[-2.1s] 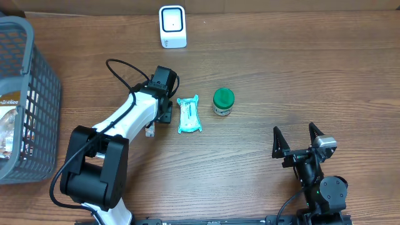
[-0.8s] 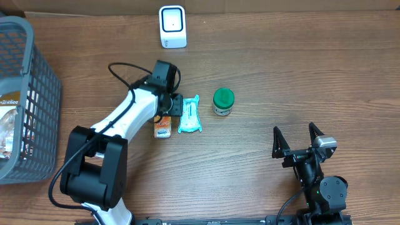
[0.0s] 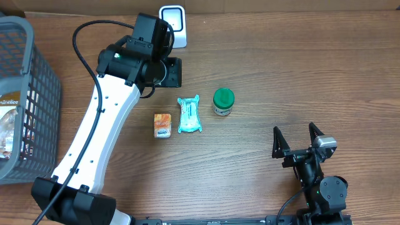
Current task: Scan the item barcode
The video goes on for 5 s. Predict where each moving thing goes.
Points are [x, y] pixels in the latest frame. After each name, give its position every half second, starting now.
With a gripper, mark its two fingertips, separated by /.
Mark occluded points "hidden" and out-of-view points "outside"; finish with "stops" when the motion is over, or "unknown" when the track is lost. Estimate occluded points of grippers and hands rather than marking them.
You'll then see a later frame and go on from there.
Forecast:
robot's left gripper: [161, 75]/[179, 75] [137, 55]/[160, 53] [84, 42]/[110, 33] outside/[14, 30] outside outside outside/[13, 106] outside/[7, 110] outside/[17, 114] outside/[25, 115] [7, 121]/[21, 116]

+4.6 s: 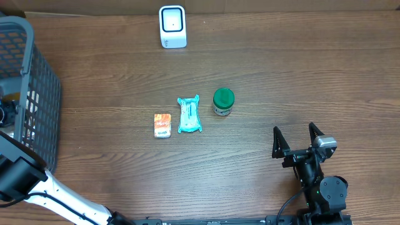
orange tissue pack: [162, 126] [162, 126] [162, 126] [162, 126] [162, 126] [162, 126] [162, 126] [162, 126] [166, 125] [171, 125] [175, 125]
beige and brown snack pouch: [9, 123] [9, 122] [6, 116] [1, 94] [35, 66] [106, 96] [124, 111] [127, 119] [134, 123] [144, 124] [147, 126]
robot's left gripper: outside/[25, 115] [10, 119]/[18, 116] [8, 119]/[17, 116] outside outside/[0, 39] [114, 88]/[122, 85] [123, 108]/[131, 106] [123, 114]/[130, 111] [129, 119]/[135, 116] [144, 118]/[151, 116] [141, 120]/[159, 113]

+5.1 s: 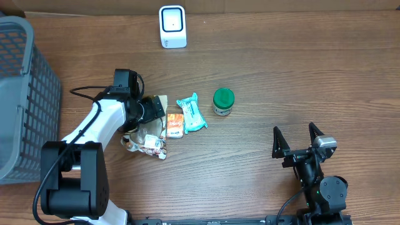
beige and brown snack pouch: [147, 126] [148, 127] [148, 127] [148, 127] [144, 129] [131, 131] [130, 127] [128, 126] [138, 125] [149, 121] [151, 121]
robot's left gripper: [138, 122]/[162, 111] [128, 107]/[153, 98] [141, 116]/[141, 116] [148, 119]/[148, 119] [149, 122]/[149, 122] [143, 130]/[143, 130] [141, 109]/[141, 109] [101, 119]/[101, 119] [125, 129]/[125, 129] [143, 123]/[143, 123] [128, 83]/[136, 81]

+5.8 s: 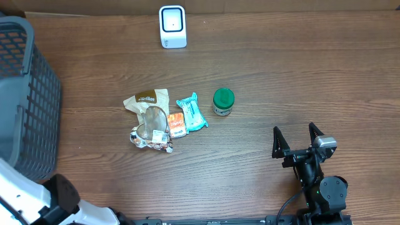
small teal tissue pack: hidden hidden hidden hidden hidden hidden [2, 139] hidden hidden [121, 108] [128, 117]
robot's left gripper: outside outside outside outside outside outside outside outside [83, 85]/[85, 85] [120, 108]/[122, 108] [133, 117]/[134, 116]

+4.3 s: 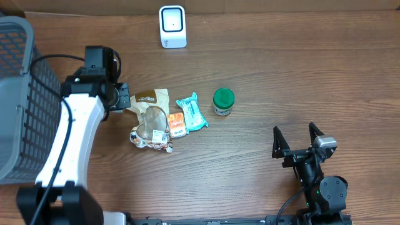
orange tissue pack: [177, 125] [177, 126] [180, 126] [183, 127] stops
beige and brown snack pouch: [151, 121] [152, 122] [156, 122] [160, 122] [163, 122] stops
small teal tissue pack: [117, 102] [126, 117] [131, 117] [135, 116] [139, 115] stops
robot's left gripper: [114, 100]/[116, 100] [128, 117]/[129, 117] [136, 117]/[149, 114] [106, 89]/[139, 87] [28, 84]/[64, 70] [23, 87]/[58, 71] stops
robot's right gripper: [276, 129]/[307, 124] [276, 129]/[307, 124] [276, 129]/[307, 124] [276, 129]/[307, 124] [276, 129]/[307, 124] [276, 129]/[307, 124] [276, 129]/[307, 124] [272, 129]/[303, 121] [268, 93]/[301, 83] [254, 64]/[283, 55] [240, 61]/[266, 50]

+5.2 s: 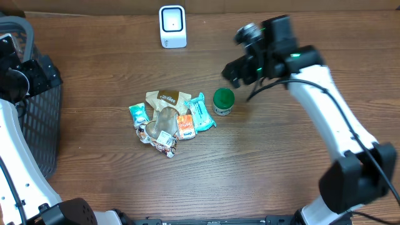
green-lidded jar: [223, 102] [223, 102] [223, 102] [223, 102] [223, 102] [223, 102] [223, 102] [223, 102] [223, 101] [214, 97] [208, 81]
robot's right gripper: [221, 79]/[244, 64] [213, 103]/[234, 85] [212, 109]/[232, 92] [213, 108]/[230, 93] [212, 105]/[230, 90] [213, 104]/[229, 91] [214, 102]/[229, 91] [214, 102]/[228, 92] [215, 105]/[229, 94] [211, 101]/[225, 93] [210, 70]/[217, 68]

